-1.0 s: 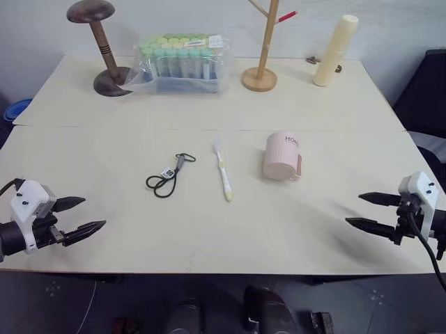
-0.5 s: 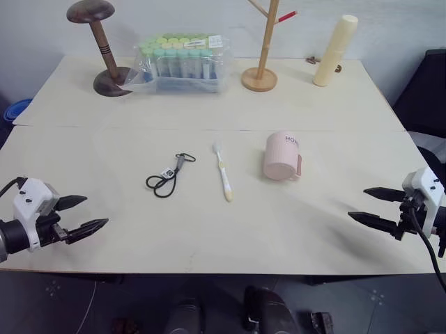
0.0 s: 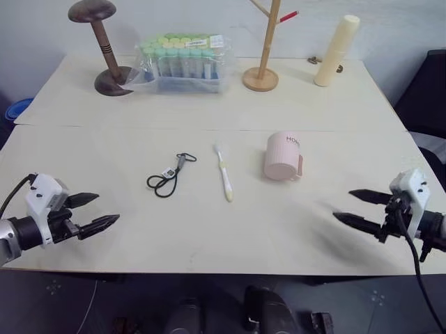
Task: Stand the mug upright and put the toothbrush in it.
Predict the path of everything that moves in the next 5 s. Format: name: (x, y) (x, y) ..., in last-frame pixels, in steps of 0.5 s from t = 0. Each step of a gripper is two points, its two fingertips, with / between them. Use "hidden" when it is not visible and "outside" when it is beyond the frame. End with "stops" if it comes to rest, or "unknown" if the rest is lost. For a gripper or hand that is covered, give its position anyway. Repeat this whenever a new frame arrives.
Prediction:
black scissors with tag: (170, 175) (170, 175) (170, 175) (166, 172) (78, 191) (39, 201) (36, 204) hidden hidden (22, 217) (20, 221)
pink mug: (282, 157) (282, 157) (282, 157) (282, 157) (282, 157) (282, 157) (278, 154) (263, 152) (255, 158) (174, 151) (162, 178)
white and yellow toothbrush: (223, 173) (223, 173) (223, 173) (223, 173) (223, 173) (223, 173) (219, 171) (215, 172) (215, 172) (211, 173) (210, 173)
left gripper: (100, 196)/(120, 215) (135, 150)/(156, 164) (155, 158)/(169, 168) (169, 164)/(176, 168) (81, 181)/(88, 185) (42, 185)/(54, 191) (185, 129)/(199, 154) (210, 151)/(218, 182) (201, 149)/(210, 178) (141, 161)/(156, 182) (116, 174)/(135, 193)
right gripper: (348, 192)/(332, 213) (325, 177)/(309, 205) (310, 162)/(291, 193) (293, 149)/(273, 183) (279, 155)/(266, 191) (275, 160)/(264, 196) (325, 138)/(302, 145) (282, 158)/(277, 163) (275, 152)/(272, 155) (196, 135)/(192, 138) (180, 154)/(176, 160)

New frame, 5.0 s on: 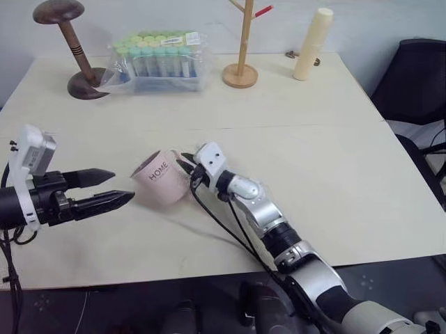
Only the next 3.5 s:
pink mug: (162, 178) (170, 193) (176, 191) (171, 192) stops
white and yellow toothbrush: (210, 173) (210, 173) (210, 173) (207, 172) (203, 171) (211, 151) (148, 102) (149, 177)
left gripper: (116, 174)/(135, 193) (109, 169)/(128, 187) (115, 169)/(132, 190) (119, 167)/(135, 191) (122, 164)/(138, 189) (119, 161)/(135, 186) (107, 159)/(121, 185) (100, 158)/(115, 185)
right gripper: (180, 154)/(176, 160) (192, 147)/(184, 174) (207, 152)/(195, 180) (212, 152)/(197, 168) (203, 163)/(196, 170) (211, 148)/(206, 152) (148, 98)/(140, 102) (145, 143)/(131, 155)

